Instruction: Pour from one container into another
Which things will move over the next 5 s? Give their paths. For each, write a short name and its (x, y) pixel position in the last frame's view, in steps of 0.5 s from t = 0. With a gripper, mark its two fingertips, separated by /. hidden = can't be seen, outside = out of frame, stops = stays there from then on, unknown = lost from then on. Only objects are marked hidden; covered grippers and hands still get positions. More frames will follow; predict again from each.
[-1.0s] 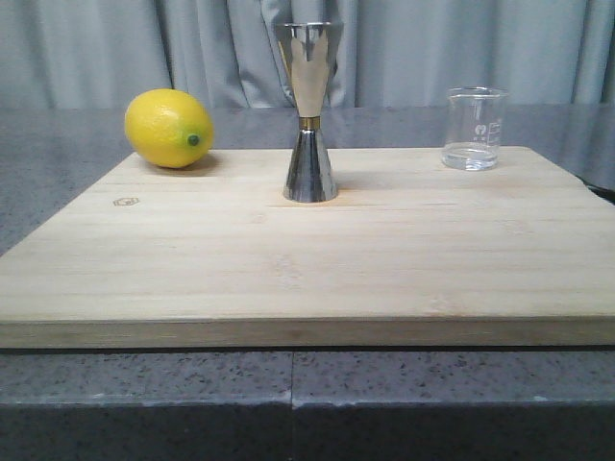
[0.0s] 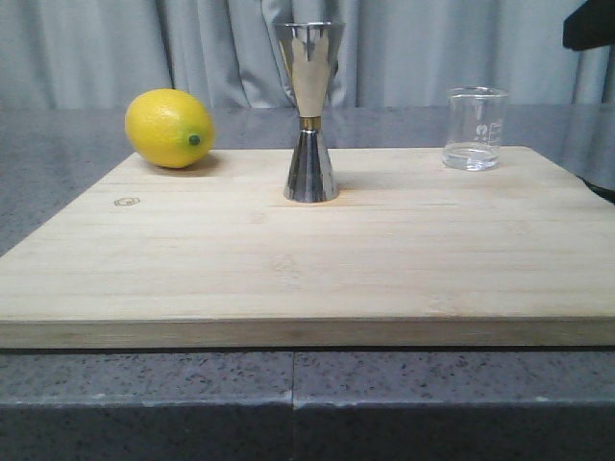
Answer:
robot's right gripper: (565, 42)/(565, 42) (548, 124)/(548, 124) (566, 92)/(566, 92) (566, 92)/(566, 92) (566, 92)/(566, 92) (566, 92)/(566, 92) (566, 92)/(566, 92) (566, 92)/(566, 92) (566, 92)/(566, 92) outside outside

